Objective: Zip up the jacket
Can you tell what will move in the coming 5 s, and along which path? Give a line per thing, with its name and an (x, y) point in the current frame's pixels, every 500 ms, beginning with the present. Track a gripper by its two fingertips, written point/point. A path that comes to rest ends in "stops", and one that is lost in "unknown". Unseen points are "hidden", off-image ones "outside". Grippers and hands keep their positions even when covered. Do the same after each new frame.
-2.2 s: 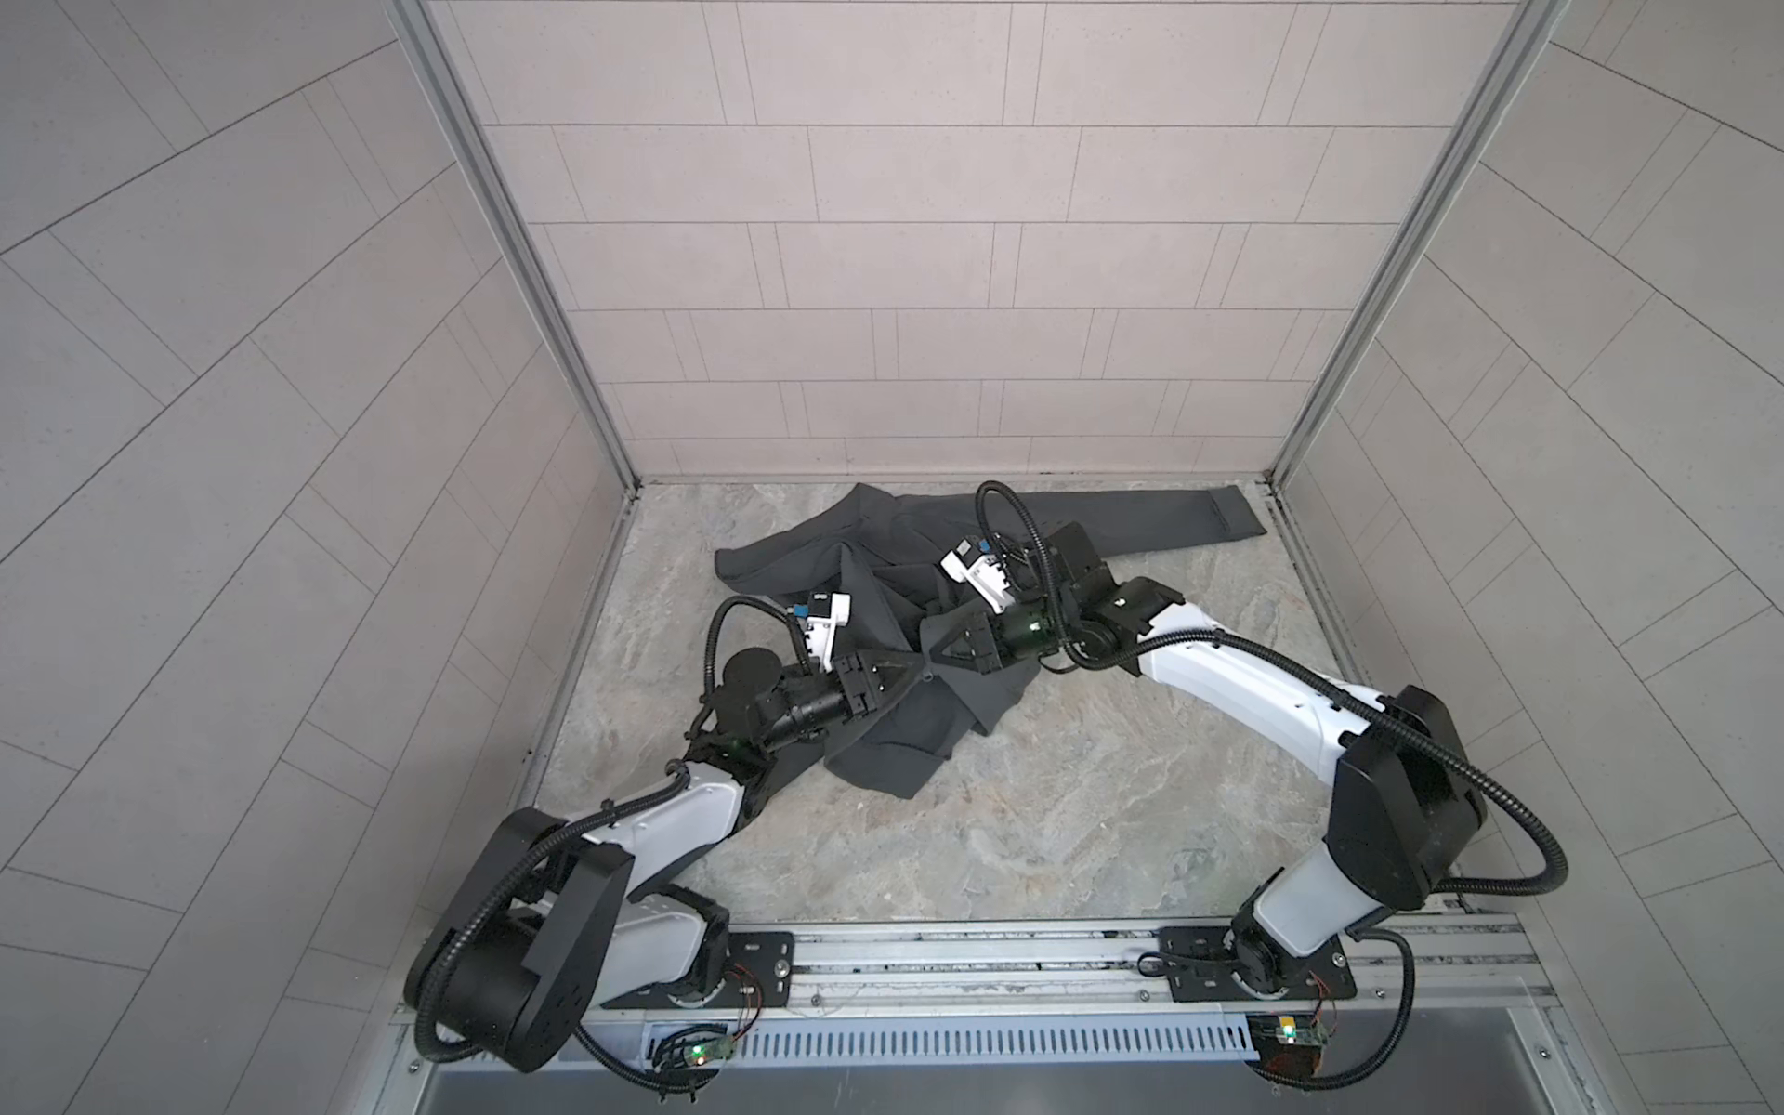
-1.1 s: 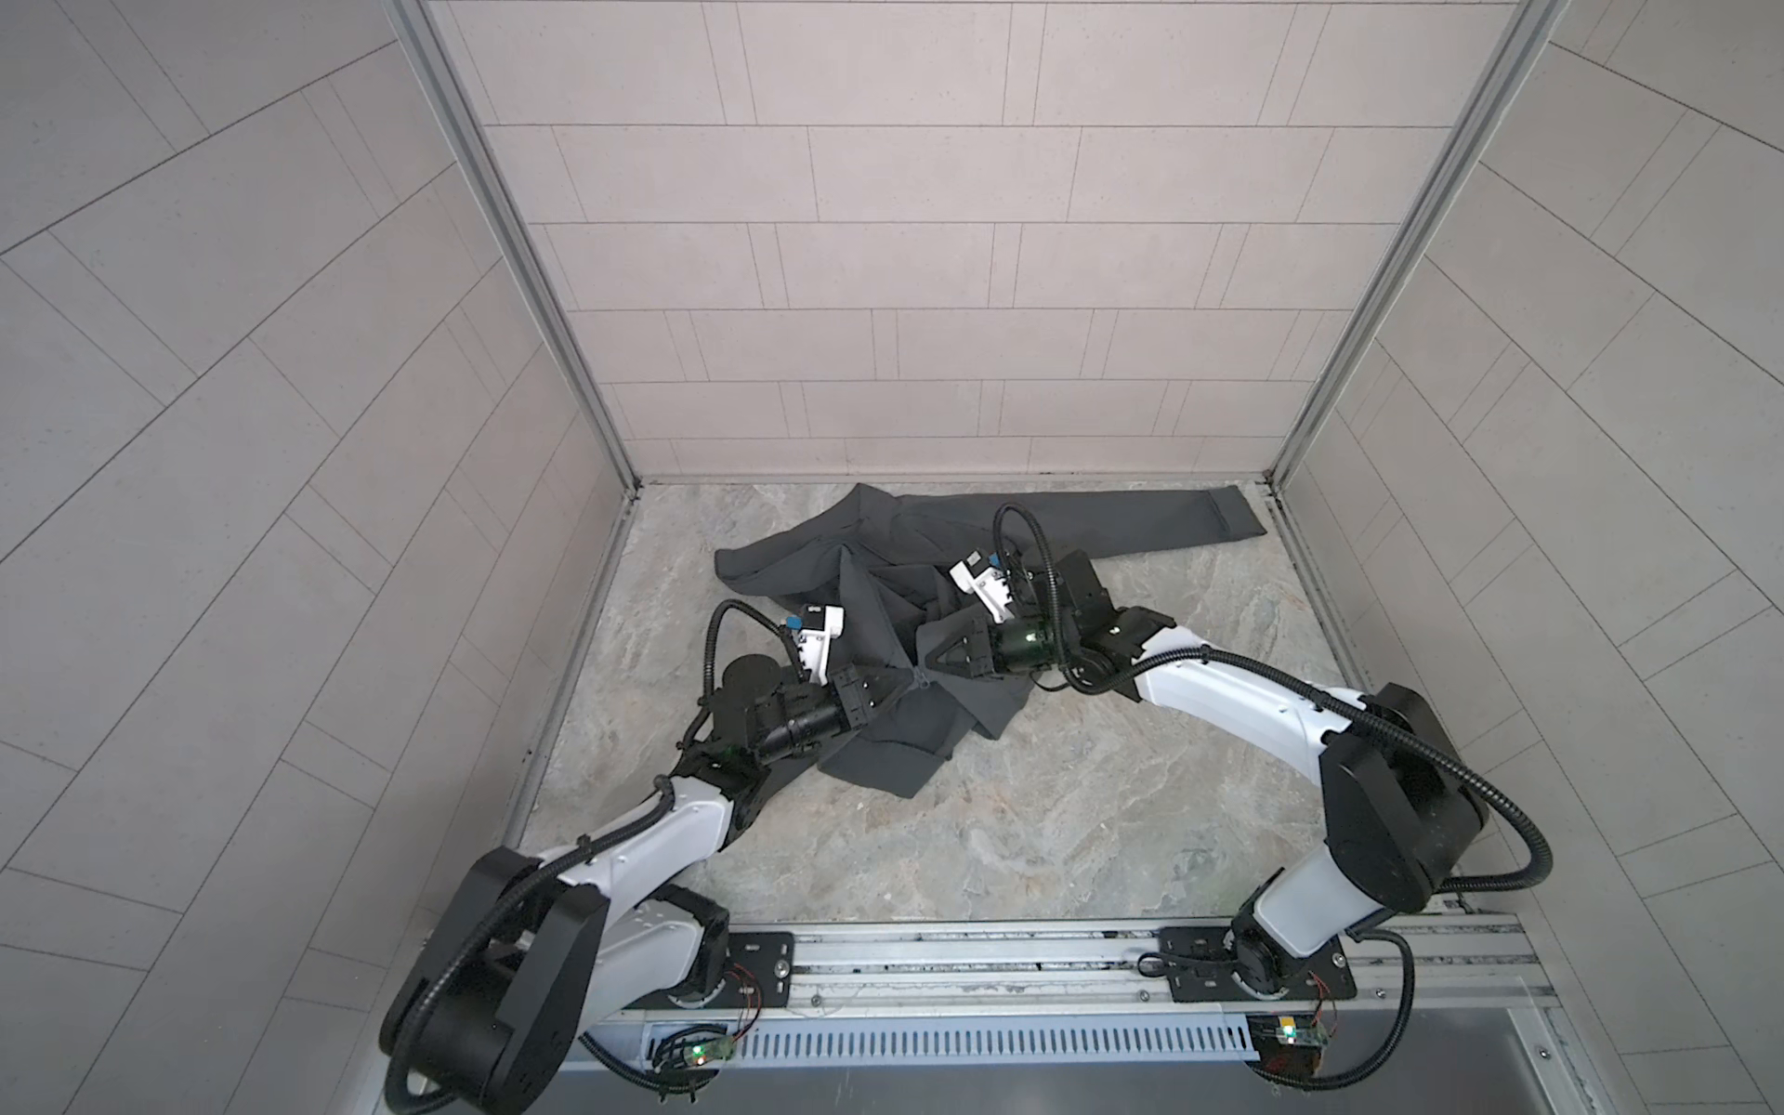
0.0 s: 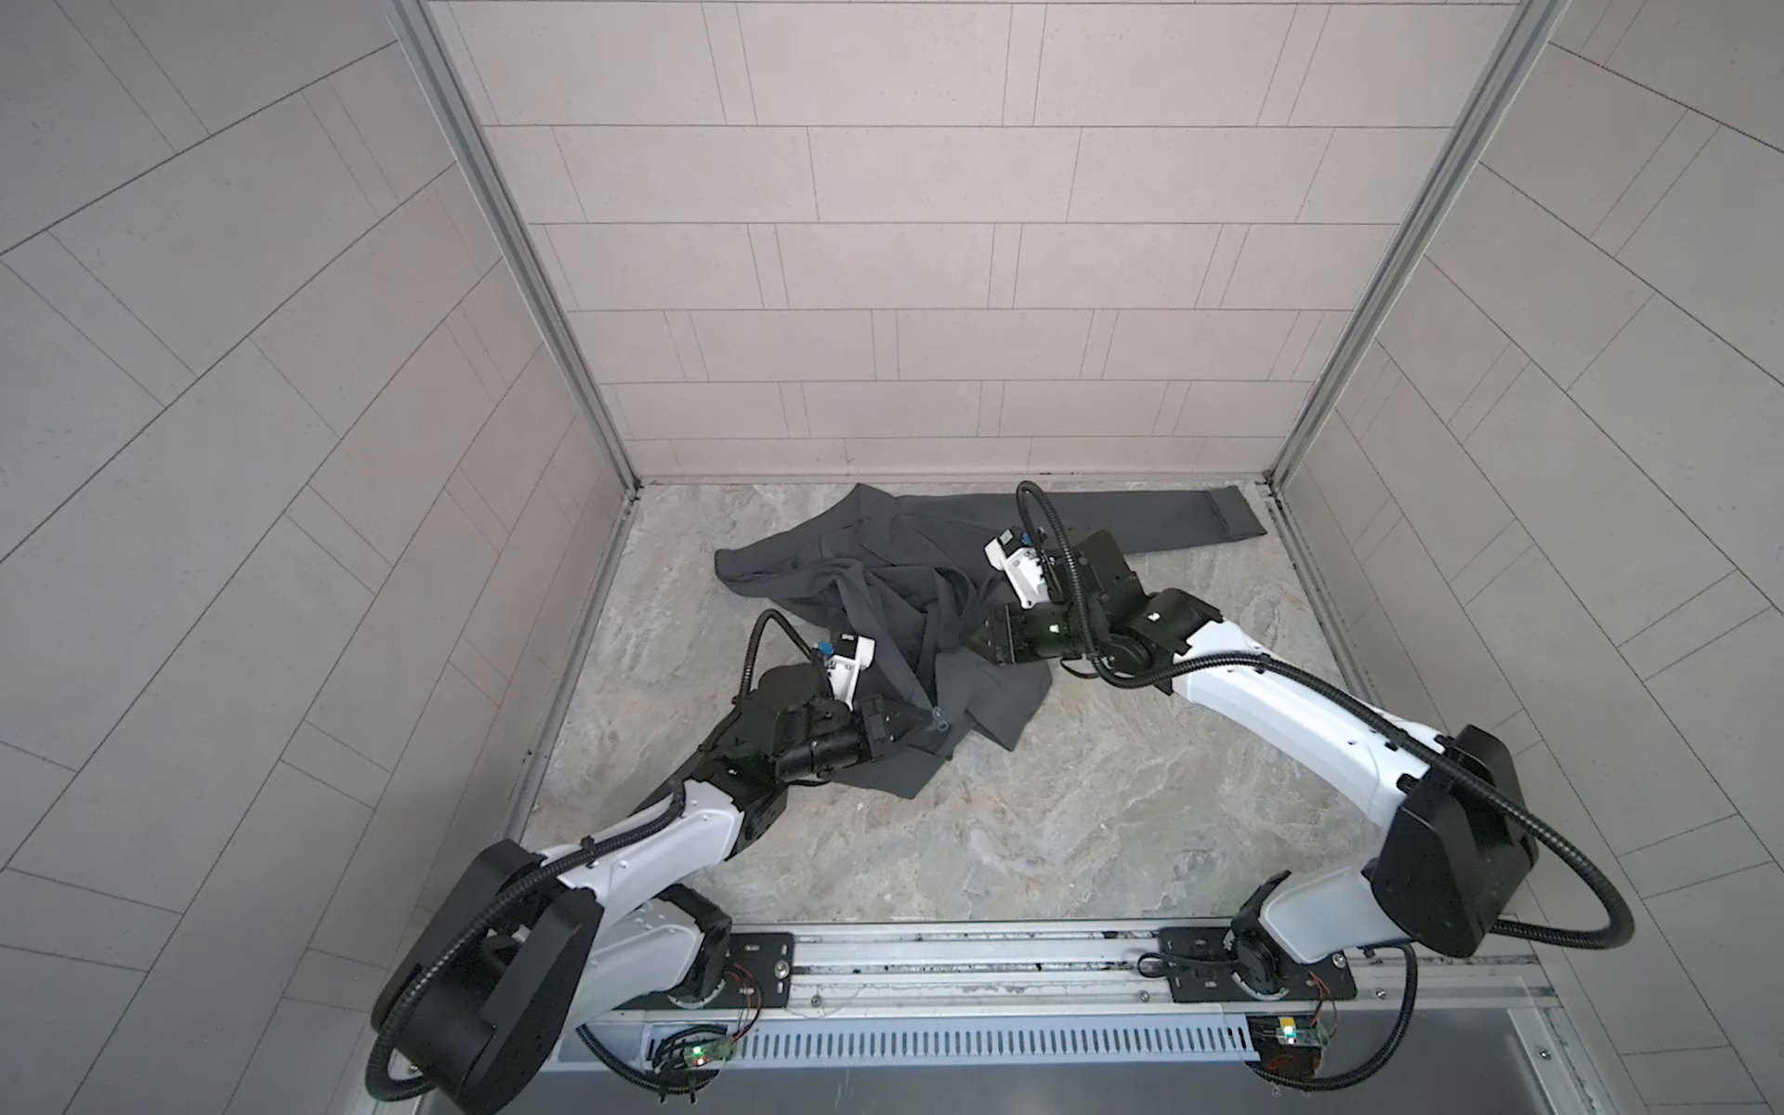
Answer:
left gripper: (911, 722)/(914, 733) (936, 735)/(938, 746) stops
right gripper: (967, 638)/(973, 652) (1005, 736)/(1016, 754) (985, 781)/(993, 803) (962, 782)/(971, 804) (953, 775)/(959, 797) stops

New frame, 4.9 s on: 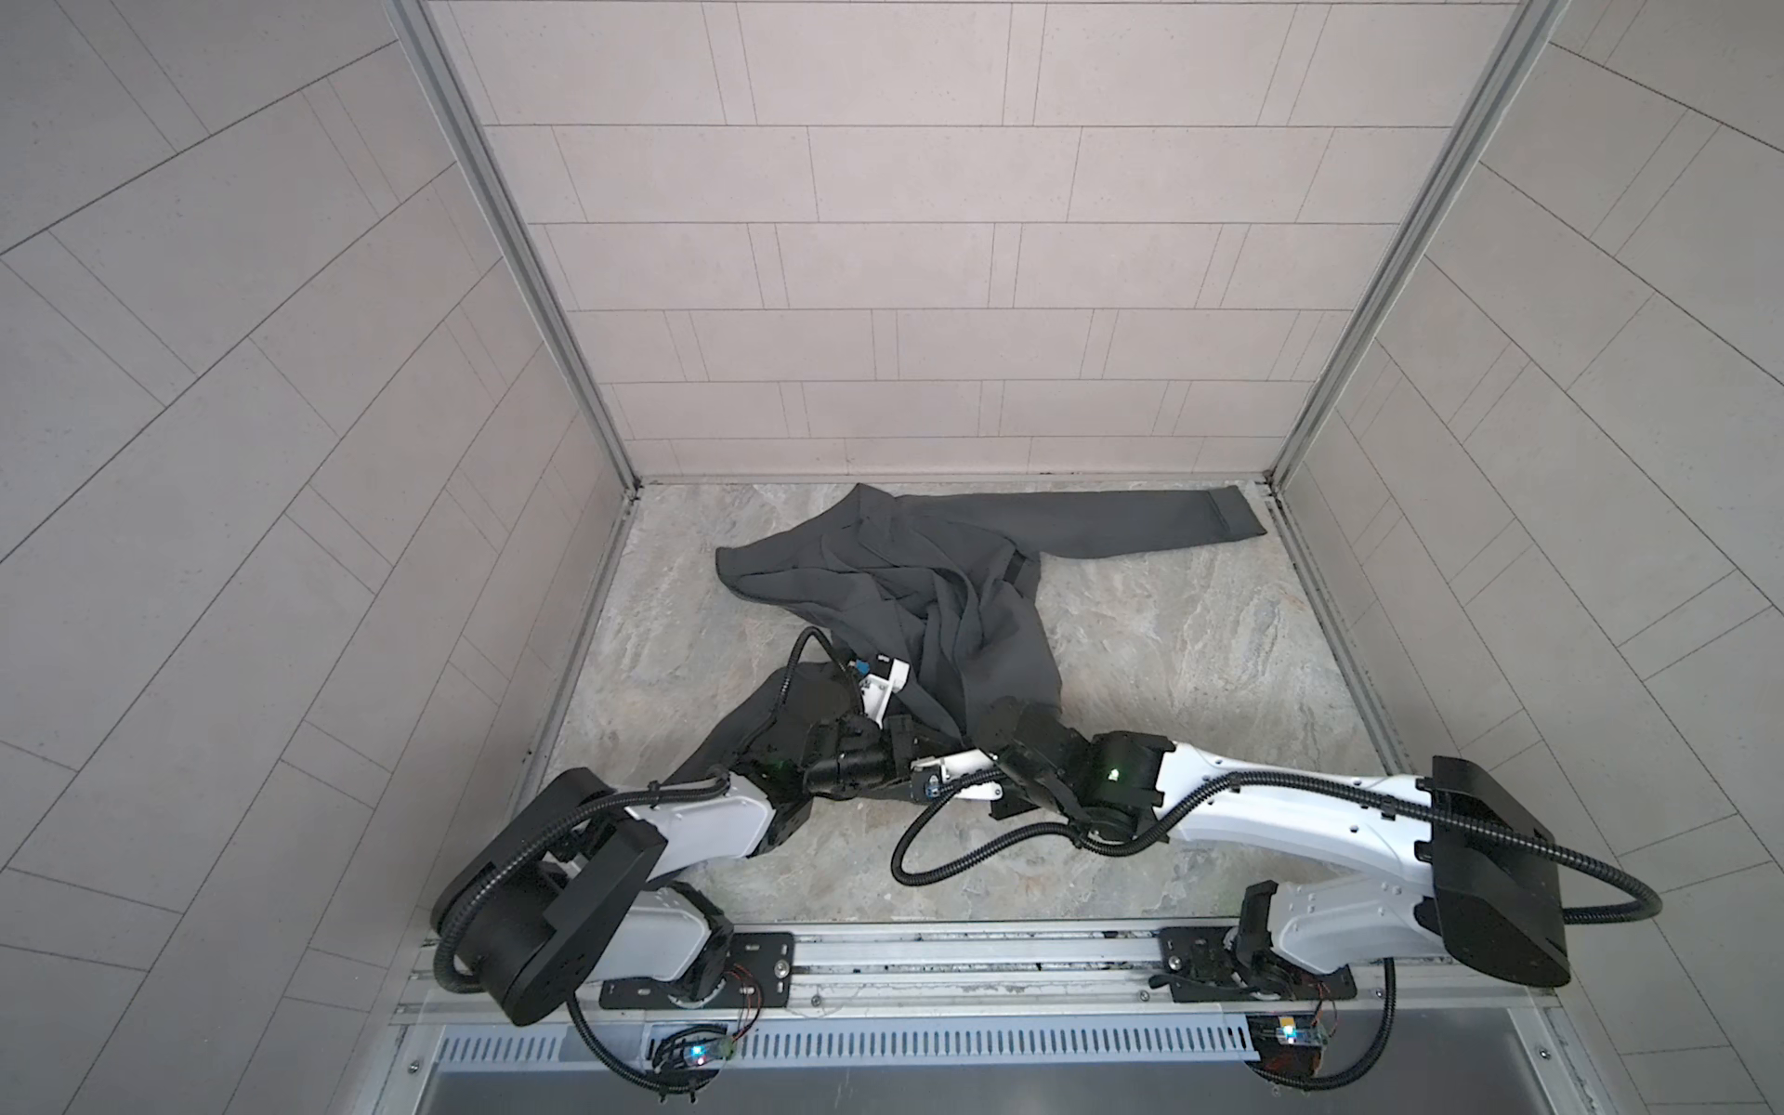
dark gray jacket: (931, 627) (931, 627) (931, 628) (929, 630) (925, 633) (920, 639) (912, 650) (909, 657) (911, 656) (914, 649) (917, 640)
left gripper: (948, 739)/(948, 750) (947, 739)/(947, 750) (943, 742)/(943, 753) (935, 756)/(935, 767) (942, 767)/(942, 778) (949, 775)/(949, 788) (925, 810)/(920, 827) (910, 833)/(899, 851) (927, 821)/(918, 834) (948, 789)/(940, 800) (962, 758)/(953, 769)
right gripper: (948, 769)/(953, 789) (944, 766)/(950, 782) (943, 763)/(948, 776) (945, 756)/(950, 768) (948, 759)/(954, 770) (953, 764)/(959, 775) (958, 761)/(963, 772) (968, 743)/(974, 754) (973, 734)/(980, 743) (974, 728)/(983, 736) (974, 721)/(983, 729)

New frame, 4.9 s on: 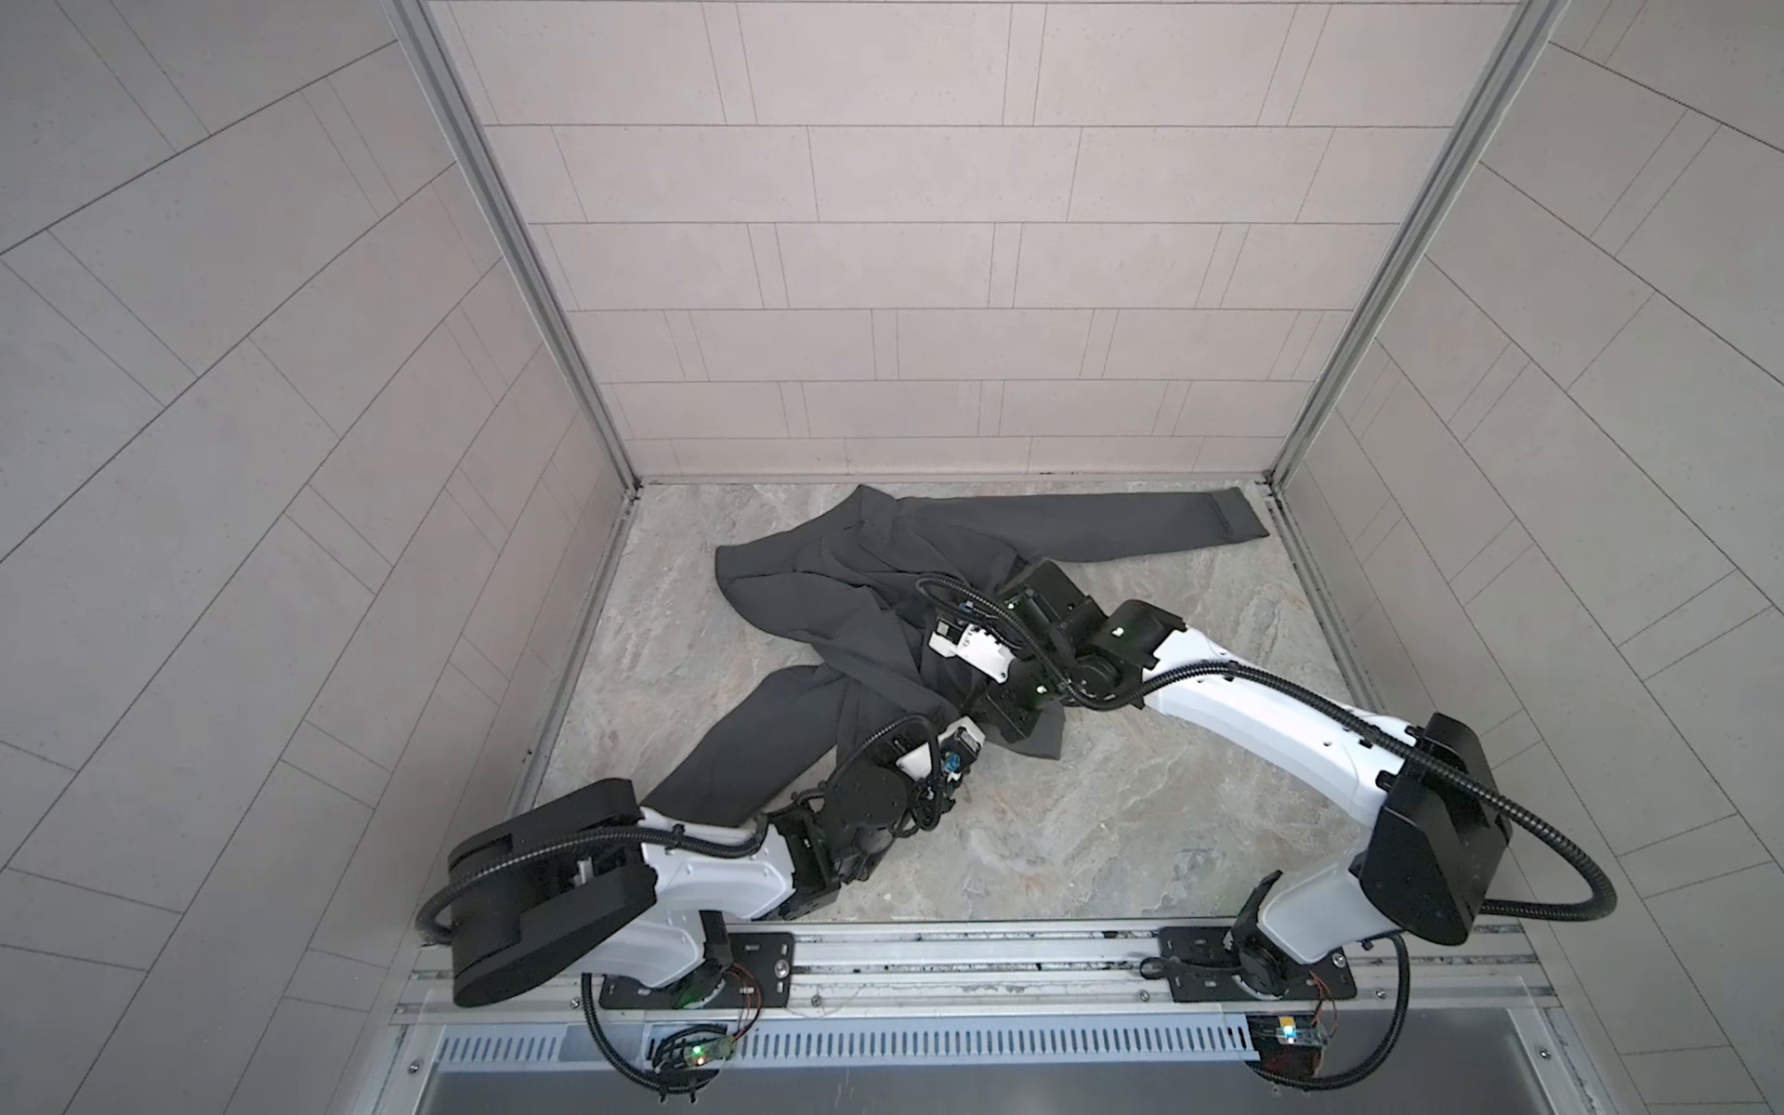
dark gray jacket: (917, 641) (915, 648) (924, 685) (936, 707) (945, 705) (954, 701) (958, 707) (963, 716) (964, 719) (964, 718) (966, 700)
left gripper: (962, 758)/(953, 769) (958, 790)/(950, 801) (941, 840)/(933, 851) (926, 854)/(918, 865) (925, 847)/(916, 859) (928, 843)/(919, 854) (954, 861)/(937, 896) (917, 771)/(901, 825) (901, 681)/(892, 729) (905, 638)/(899, 672) (893, 612)/(891, 634)
right gripper: (976, 722)/(984, 730) (968, 734)/(976, 743) (943, 733)/(951, 741) (937, 636)/(945, 644) (962, 548)/(971, 555) (994, 500)/(1005, 504) (1041, 445)/(1048, 472) (1109, 512)/(1105, 546) (1157, 597)/(1167, 633) (1166, 630)/(1186, 660) (1148, 619)/(1162, 638)

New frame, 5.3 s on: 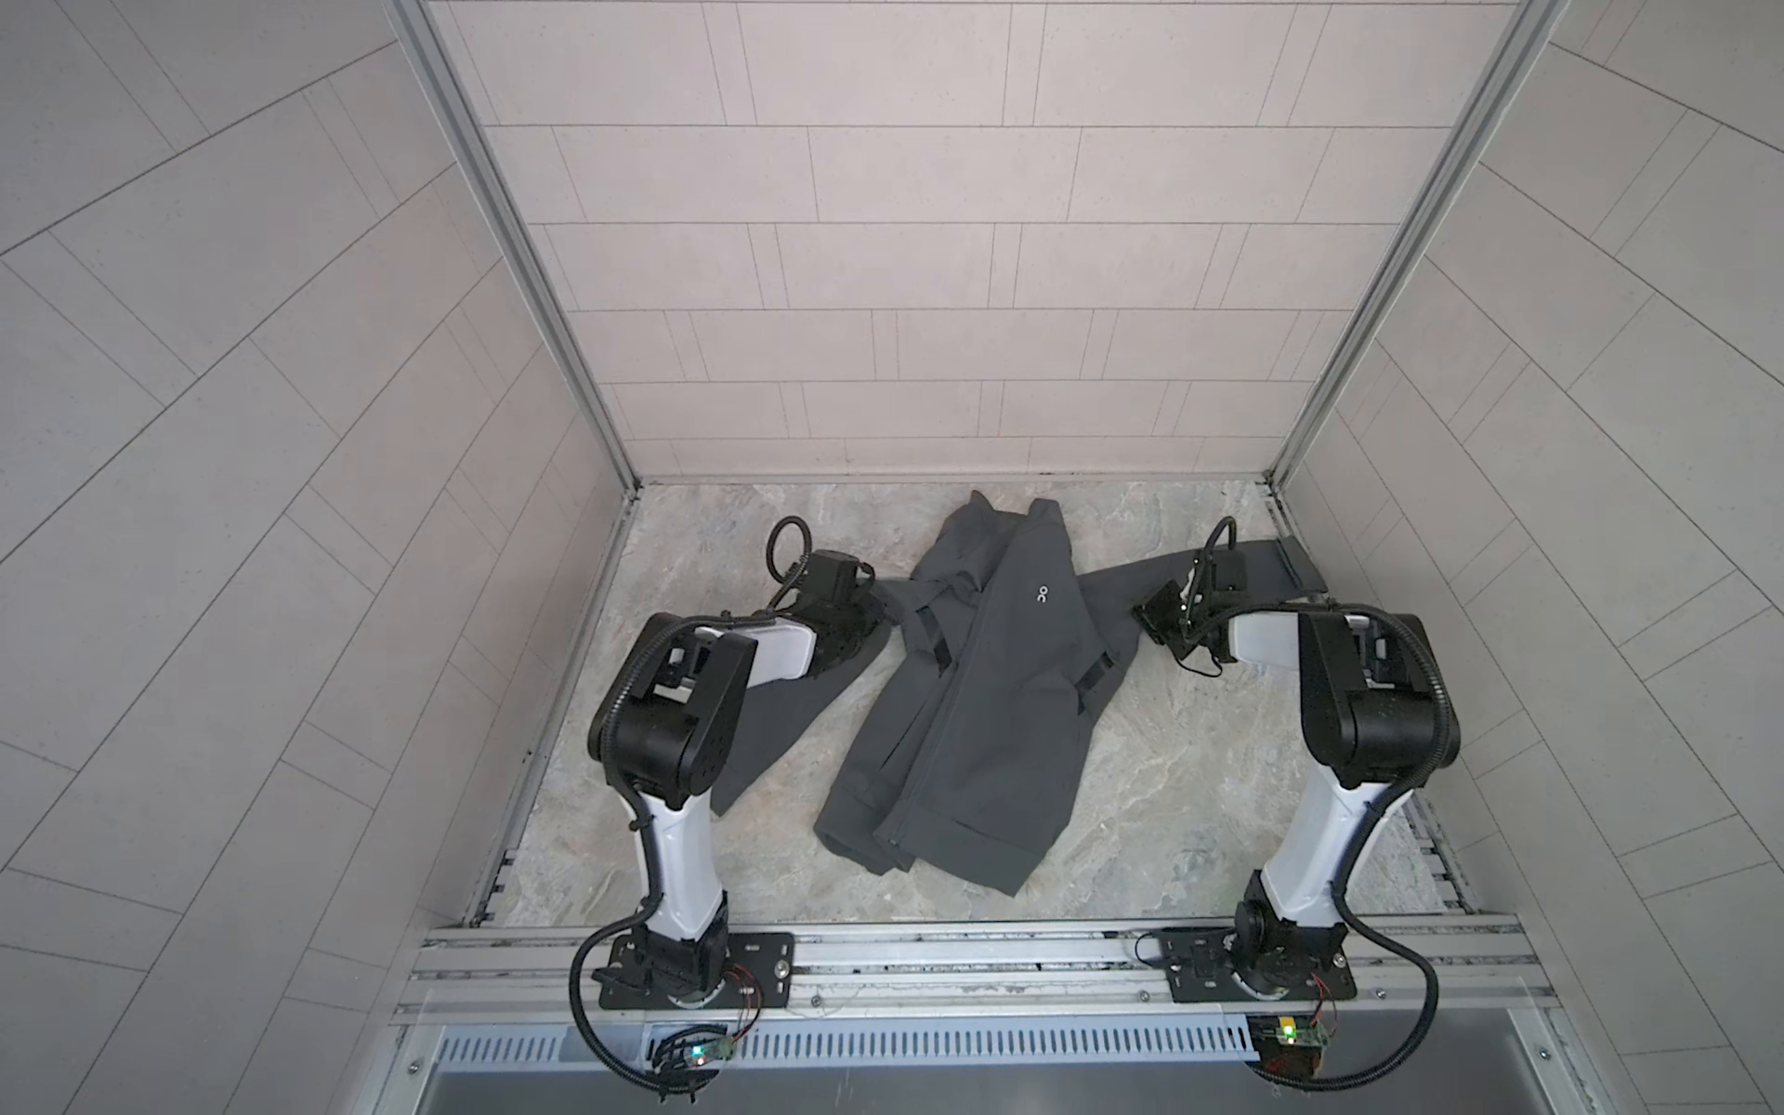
dark gray jacket: (967, 683) (939, 663) (937, 648) (937, 642) (937, 638) (941, 639) (952, 645) (955, 652) (953, 655) (959, 658) (967, 669)
left gripper: (881, 594)/(881, 608) (758, 580)/(758, 594) (753, 603)/(761, 622) (772, 643)/(794, 669) (798, 682)/(821, 708) (815, 711)/(826, 730) (799, 722)/(808, 740) (790, 734)/(798, 750) stops
right gripper: (1134, 608)/(1143, 622) (1134, 580)/(1143, 591) (1103, 573)/(1115, 591) (1060, 598)/(1079, 624) (1035, 615)/(1053, 638) (1054, 618)/(1064, 629) (1095, 610)/(1104, 622) (1100, 653)/(1108, 665) (1079, 733)/(1087, 747) (1081, 711)/(1090, 722) (1093, 714)/(1101, 728)

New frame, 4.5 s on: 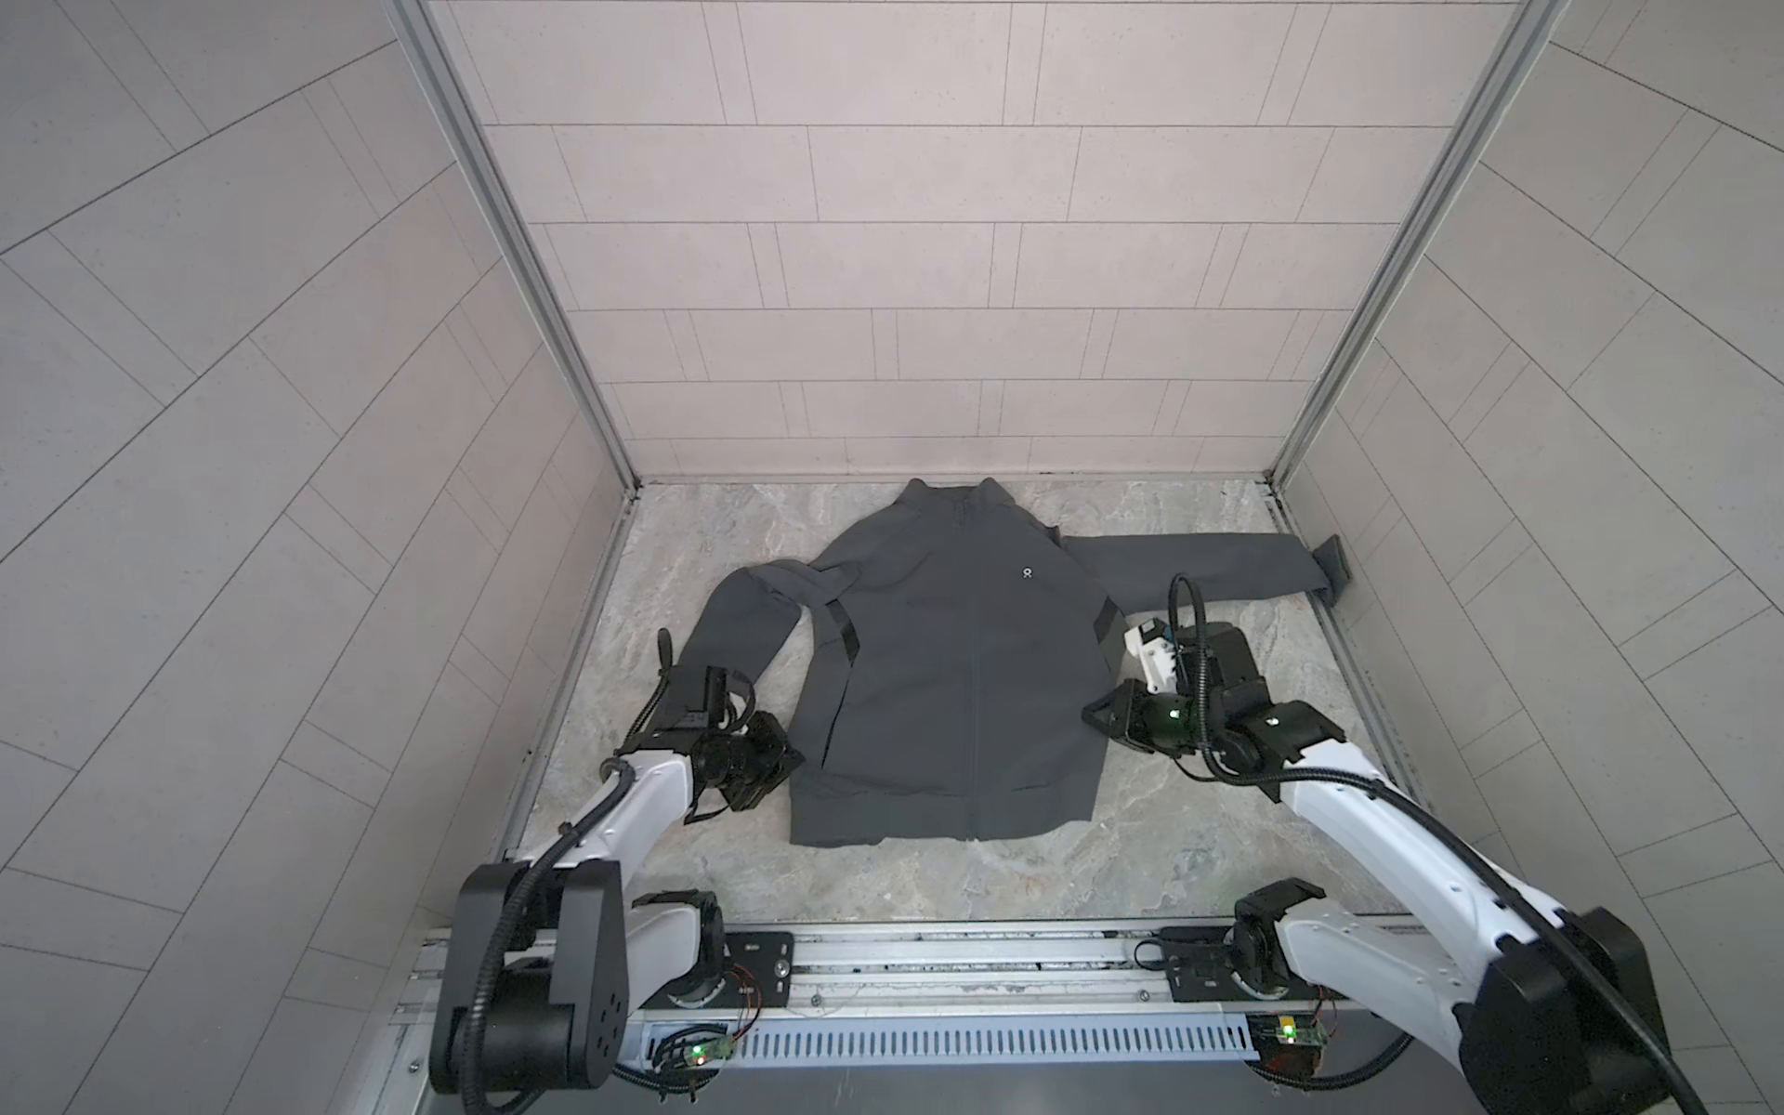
left gripper: (794, 747)/(803, 761) (789, 739)/(797, 753) (786, 678)/(802, 702) (786, 606)/(800, 635) (761, 595)/(778, 627) (745, 617)/(762, 648) (750, 625)/(767, 656) (752, 631)/(769, 664) stops
right gripper: (1081, 711)/(1090, 722) (1093, 714)/(1101, 728) (1119, 653)/(1115, 687) (1157, 585)/(1152, 619) (1192, 558)/(1185, 591) (1229, 546)/(1221, 574) (1186, 573)/(1180, 600) (1147, 614)/(1139, 641) (1176, 551)/(1174, 570) (1219, 550)/(1230, 568) (1193, 571)/(1205, 587)

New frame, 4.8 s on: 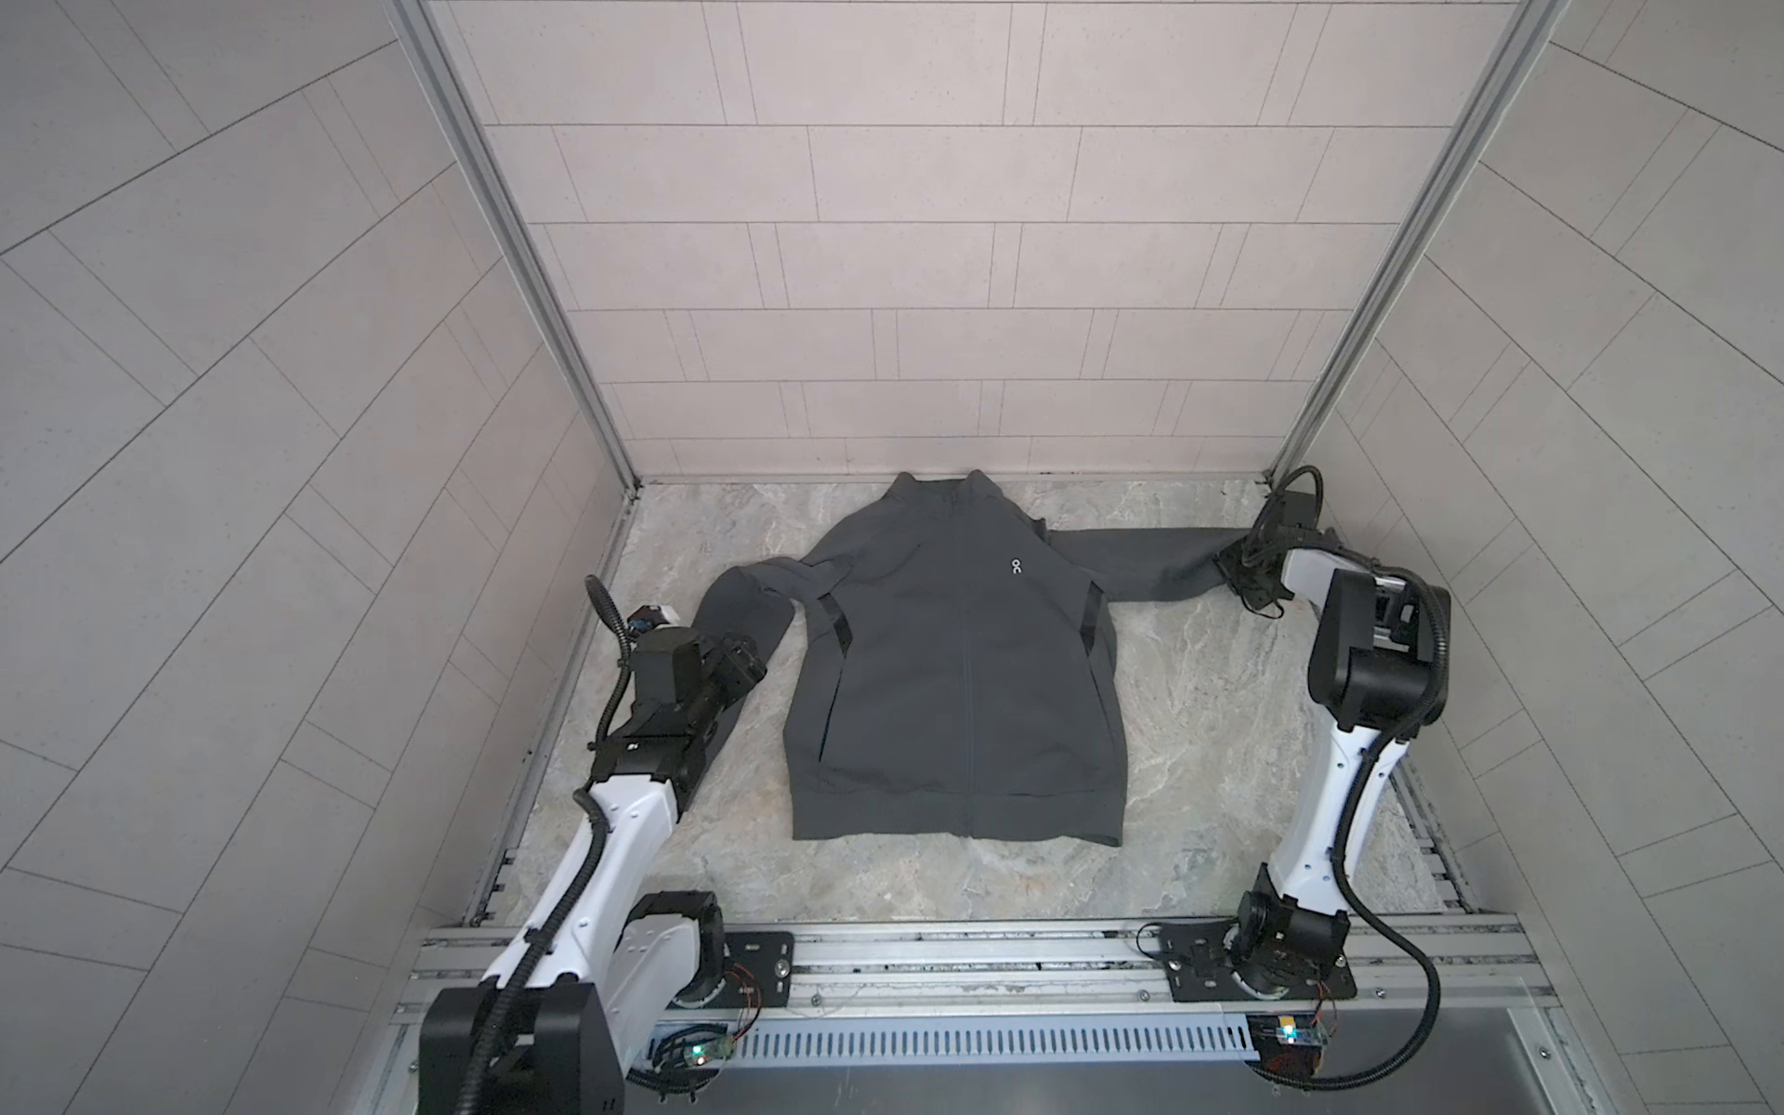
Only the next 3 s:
left gripper: (750, 641)/(767, 672) (750, 641)/(767, 672) (747, 642)/(764, 673) (708, 658)/(740, 691) (701, 675)/(744, 690) (725, 638)/(773, 648) (739, 638)/(789, 644)
right gripper: (1213, 560)/(1224, 577) (1155, 592)/(1166, 607) (1188, 603)/(1218, 622) (1188, 683)/(1301, 701) (1161, 647)/(1262, 660) (1149, 647)/(1246, 658) (1149, 647)/(1246, 658)

